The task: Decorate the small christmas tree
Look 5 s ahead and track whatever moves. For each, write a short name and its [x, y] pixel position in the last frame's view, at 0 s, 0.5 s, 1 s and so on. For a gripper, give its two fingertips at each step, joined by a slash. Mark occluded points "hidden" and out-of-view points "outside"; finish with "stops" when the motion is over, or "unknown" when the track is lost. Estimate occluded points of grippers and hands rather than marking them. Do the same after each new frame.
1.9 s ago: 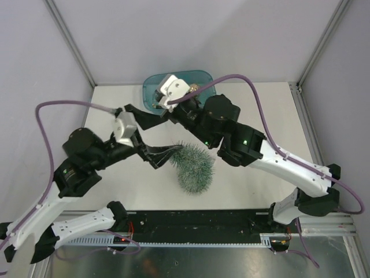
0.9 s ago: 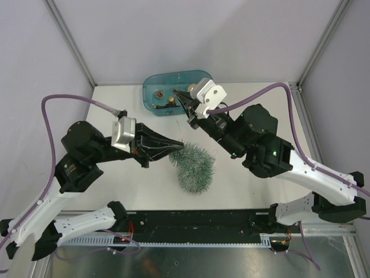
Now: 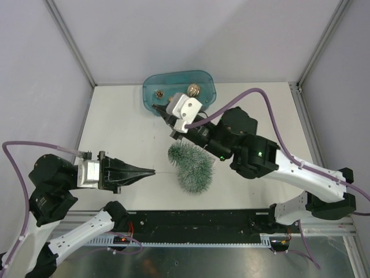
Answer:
small frosted green Christmas tree: [192, 166] [192, 166] [192, 166] [189, 164] [182, 168] [182, 170] stops
wire string lights with clear battery box: [208, 162] [208, 162] [208, 162] [208, 162] [208, 169] [208, 173] [208, 176] stops
robot's left gripper: [156, 170]/[156, 170] [149, 147]/[149, 147] [155, 121]/[158, 124] [143, 105]/[166, 121] [137, 115]/[160, 130] [145, 123]/[165, 139] [146, 131]/[164, 148] [153, 133]/[169, 150] [140, 126]/[159, 141] [126, 130]/[146, 140] [119, 127]/[142, 134]
robot's right gripper: [154, 104]/[154, 104] [151, 93]/[151, 93] [168, 85]/[168, 85] [206, 81]/[206, 81] [230, 93]/[230, 93] [232, 93]/[232, 93] [253, 101]/[253, 101] [247, 96]/[247, 96] [242, 96]/[242, 96] [260, 95]/[260, 95] [282, 113]/[282, 113]

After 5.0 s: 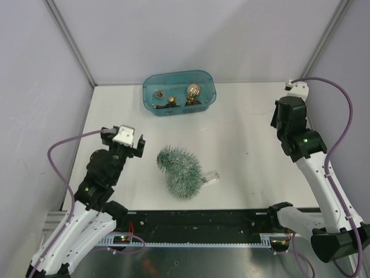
small frosted green Christmas tree: [181, 172] [180, 173] [181, 173] [183, 171] [184, 162] [181, 149] stops
wire string lights with clear battery box: [210, 177] [210, 177] [210, 177] [210, 177] hidden [219, 165] [216, 166] hidden [216, 166] stops
robot's left gripper: [119, 127]/[142, 134] [148, 148]/[161, 169] [163, 157]/[168, 180] [177, 165]/[178, 176] [181, 164]/[181, 164] [176, 150]/[176, 150] [173, 149]/[173, 149] [170, 148]/[173, 151] [156, 144]/[173, 159] [161, 159]/[171, 179] [181, 185]/[178, 204]
robot's right gripper: [282, 114]/[282, 114] [261, 152]/[261, 152] [247, 201]/[247, 201] [218, 204]/[218, 204] [204, 177]/[204, 177] [228, 147]/[228, 147] [246, 155]/[246, 155] [207, 173]/[207, 173] [192, 165]/[192, 165] [189, 163]/[189, 163] [191, 158]/[191, 158]

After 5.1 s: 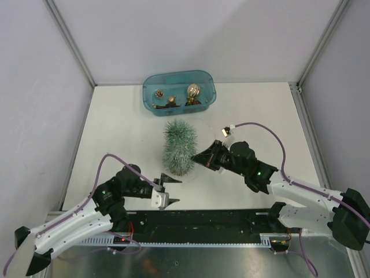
robot's left gripper: [182, 183]/[180, 199] [186, 177]/[185, 193] [186, 184]/[186, 185] [182, 182]/[182, 182] [173, 184]/[173, 184] [165, 182]/[165, 182] [160, 177]/[160, 177] [158, 177]/[158, 177] [148, 171]/[148, 171] [147, 156]/[147, 156] [141, 142]/[141, 142]
robot's right gripper: [192, 158]/[192, 158] [192, 158]/[192, 158] [192, 159]/[192, 159] [199, 155]/[202, 158] [208, 148]/[212, 150] [212, 143]/[217, 144] [211, 149]/[218, 147] [203, 143]/[207, 141] [203, 146]/[203, 146] [200, 151]/[200, 151] [202, 151]/[202, 151]

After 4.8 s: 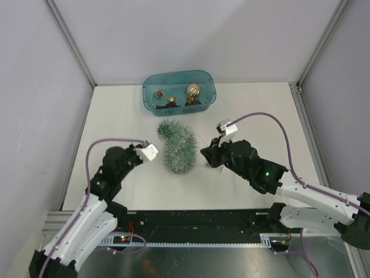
wire string lights with clear battery box: [215, 166] [213, 167] [213, 167] [212, 167] [211, 168] stops
robot's left gripper: [139, 146]/[139, 146] [151, 139]/[151, 139] [154, 139]/[154, 139] [160, 131]/[160, 131] [174, 123]/[174, 123] [187, 121]/[187, 123] [190, 123]/[191, 125] stops
robot's right gripper: [202, 150]/[202, 150] [194, 157]/[202, 153] [203, 163]/[217, 152] [207, 132]/[221, 130] [194, 128]/[204, 127] [193, 122]/[198, 125] [191, 120]/[192, 127] [190, 119]/[190, 123] [192, 124]/[192, 125] [200, 125]/[199, 131] [201, 130]/[200, 130]

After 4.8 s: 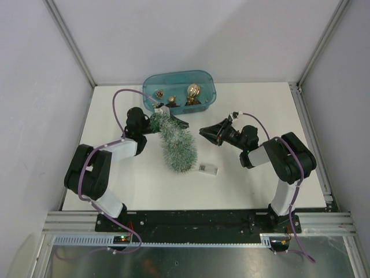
small frosted green Christmas tree: [176, 143] [175, 144] [187, 162] [200, 191] [213, 197] [215, 198] [216, 198] [216, 198] [215, 199] [216, 199] [218, 193]
robot's left gripper: [189, 124]/[189, 125] [189, 124]/[189, 125] [178, 121]/[184, 138] [166, 123]/[174, 141] [181, 122]/[181, 145] [221, 159]/[209, 179] [227, 182]/[212, 195] [223, 197]/[205, 206] [224, 199]/[216, 203] [220, 200]/[212, 205] [217, 201]/[217, 201]
robot's right gripper: [201, 129]/[200, 131] [201, 130]/[201, 130] [214, 125]/[214, 125] [211, 119]/[211, 119] [213, 131]/[213, 131] [215, 131]/[215, 131] [215, 131]/[215, 131] [215, 131]/[215, 131] [217, 132]/[217, 132] [219, 130]/[219, 130] [219, 131]/[219, 131]

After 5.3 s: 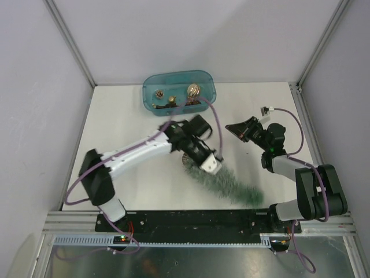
small frosted green Christmas tree: [220, 180] [201, 152] [194, 157] [190, 162] stops
wire string lights with clear battery box: hidden [221, 171] [217, 178] [217, 185] [218, 187] hidden hidden hidden [221, 188] stops
robot's left gripper: [217, 174]/[217, 174] [195, 155]/[195, 155] [186, 159]/[186, 159] [183, 162]/[183, 162] [183, 162]/[183, 162] [182, 162]/[182, 162] [182, 163]/[182, 163] [181, 163]/[181, 163] [179, 160]/[179, 164] [173, 147]/[177, 170] [165, 148]/[172, 170]
robot's right gripper: [226, 126]/[226, 126] [224, 128]/[224, 128] [231, 136]/[231, 136] [238, 151]/[238, 151] [227, 171]/[227, 171] [207, 201]/[207, 201] [194, 185]/[196, 182] [193, 187]/[204, 174] [213, 171]/[227, 160] [227, 121]/[242, 121] [212, 91]/[223, 92]

